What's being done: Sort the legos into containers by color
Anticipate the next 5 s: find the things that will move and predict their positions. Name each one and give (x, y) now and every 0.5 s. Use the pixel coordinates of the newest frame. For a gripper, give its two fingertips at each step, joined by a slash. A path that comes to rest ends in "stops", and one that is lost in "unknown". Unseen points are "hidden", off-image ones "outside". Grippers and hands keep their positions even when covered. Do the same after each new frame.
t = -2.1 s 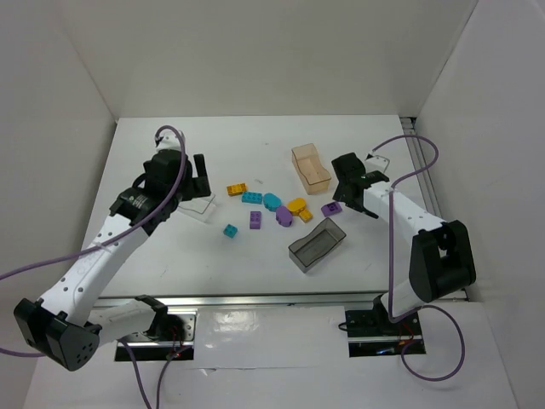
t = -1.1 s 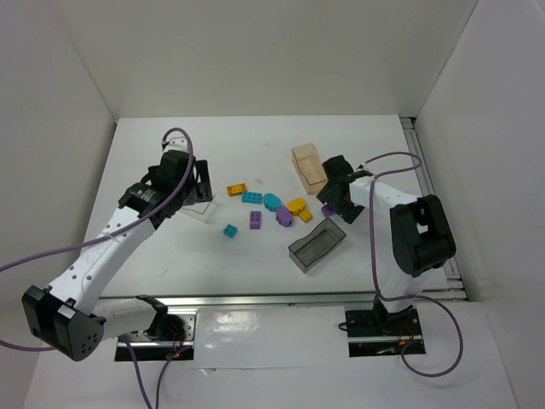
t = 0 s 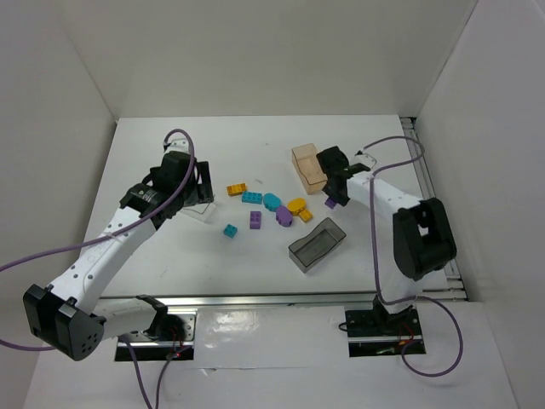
purple sloped lego: (332, 201) (321, 219) (325, 234) (329, 226) hidden hidden hidden hidden hidden (318, 204) hidden
purple rounded lego: (284, 216) (284, 216) (284, 216) (284, 216) (276, 220) (275, 220) (275, 220) hidden hidden (305, 189) hidden
small yellow square lego: (305, 216) (305, 216) (305, 216) (305, 216) (292, 241) stops
dark gray translucent container: (317, 245) (317, 245) (318, 242) (326, 232) hidden hidden (313, 197) stops
amber translucent container: (311, 168) (311, 168) (311, 168) (311, 168) (302, 149) stops
robot's left gripper: (177, 194)/(207, 191) (178, 194)/(208, 191) (181, 195)/(211, 192) (182, 196)/(212, 193) (183, 196)/(213, 194) (184, 196)/(214, 194) (182, 198)/(212, 195) (182, 199)/(212, 196) (210, 219)/(238, 221) (231, 223)/(256, 225) (229, 218)/(254, 219)
robot's right gripper: (334, 192)/(342, 199) (318, 207)/(329, 210) (320, 229)/(331, 231) (325, 212)/(344, 215) (296, 201)/(324, 203) (279, 209)/(304, 205) (269, 222)/(291, 213) (268, 220)/(282, 214) (297, 185)/(312, 184) (297, 190)/(321, 189) (282, 198)/(306, 197)

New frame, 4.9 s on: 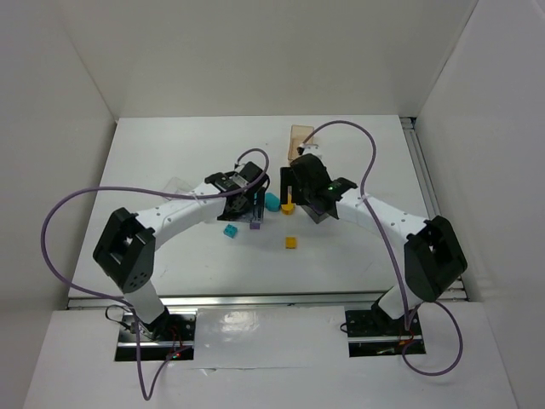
purple rectangular lego: (255, 220) (255, 220) hidden hidden hidden (313, 195) stops
small teal square lego: (230, 231) (230, 231) (230, 231) (230, 231) (230, 231) (230, 229) (231, 210) (201, 204) hidden hidden hidden
robot's left gripper: (230, 219)/(255, 220) (187, 200)/(212, 193) (185, 211)/(211, 206) (208, 217)/(233, 218) (219, 228)/(244, 232) (224, 231)/(242, 234) (228, 216)/(237, 217) (185, 194)/(202, 190) (219, 193)/(239, 192) (233, 210)/(257, 210) (239, 202)/(262, 203)
robot's right gripper: (283, 195)/(307, 194) (254, 222)/(278, 217) (248, 221)/(262, 219) (271, 200)/(282, 199) (305, 191)/(315, 192) (302, 176)/(327, 180) (310, 167)/(336, 172) (313, 170)/(339, 175) (315, 173)/(341, 178) (319, 178)/(345, 183) (320, 178)/(346, 183)

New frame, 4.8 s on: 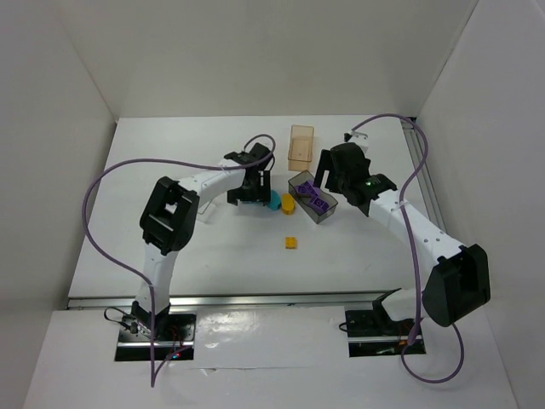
long teal lego: (252, 198) (253, 199) (225, 180) (210, 192) (200, 201) (200, 201) hidden hidden (200, 201) stops
teal rounded lego: (273, 200) (273, 198) (273, 198) (273, 198) (273, 198) (273, 198) (271, 199) (240, 189) (201, 183) (185, 197) (182, 197)
robot's left gripper: (238, 204)/(262, 204) (243, 199)/(260, 200) (215, 185)/(233, 183) (182, 197)/(206, 191) (231, 190)/(256, 188) (256, 200)/(279, 197) (262, 196)/(280, 192) (254, 196)/(265, 193) (183, 179)/(195, 174) (173, 192)/(197, 180) (178, 171)/(204, 159)
robot's right gripper: (320, 177)/(346, 183) (320, 179)/(346, 184) (320, 179)/(346, 185) (319, 180)/(345, 185) (319, 180)/(345, 185) (320, 182)/(346, 187) (320, 185)/(346, 189) (317, 188)/(343, 192) (294, 200)/(320, 199) (287, 206)/(313, 205) (279, 213)/(303, 210)

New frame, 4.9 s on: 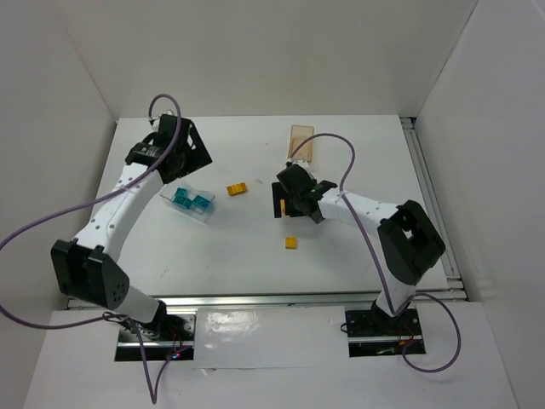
yellow rounded lego: (286, 204) (284, 202) (281, 199) (278, 196) (288, 171) (295, 152) (295, 152) (295, 152) hidden hidden (295, 152)
robot's left gripper: (179, 173)/(205, 161) (178, 178)/(204, 166) (179, 180)/(205, 169) (180, 182)/(206, 170) (182, 181)/(207, 170) (181, 181)/(207, 171) (178, 180)/(203, 169) (179, 181)/(205, 170) stops
robot's right gripper: (279, 212)/(304, 209) (272, 207)/(293, 206) (267, 198)/(289, 197) (271, 194)/(285, 193) (290, 136)/(305, 139) (290, 149)/(308, 151) (283, 232)/(308, 231) (283, 245)/(297, 245) (281, 186)/(291, 187) (295, 138)/(304, 140) (294, 143)/(309, 145)

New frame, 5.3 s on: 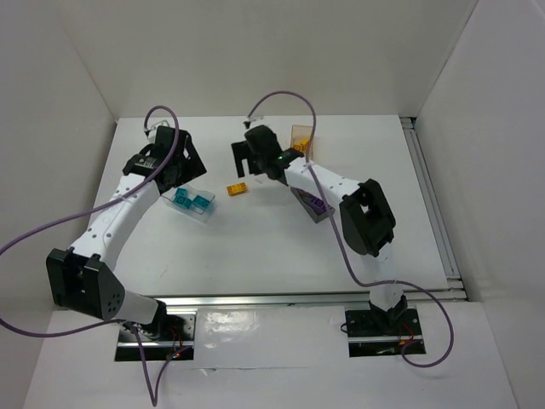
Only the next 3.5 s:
long yellow lego: (237, 189) (237, 189) hidden hidden hidden (302, 138) (302, 143) (302, 143)
robot's right gripper: (241, 168)/(266, 162) (230, 192)/(253, 184) (227, 193)/(247, 185) (235, 185)/(253, 179) (302, 123)/(321, 126) (294, 122)/(318, 125) (328, 119)/(355, 127) (362, 180)/(391, 191)

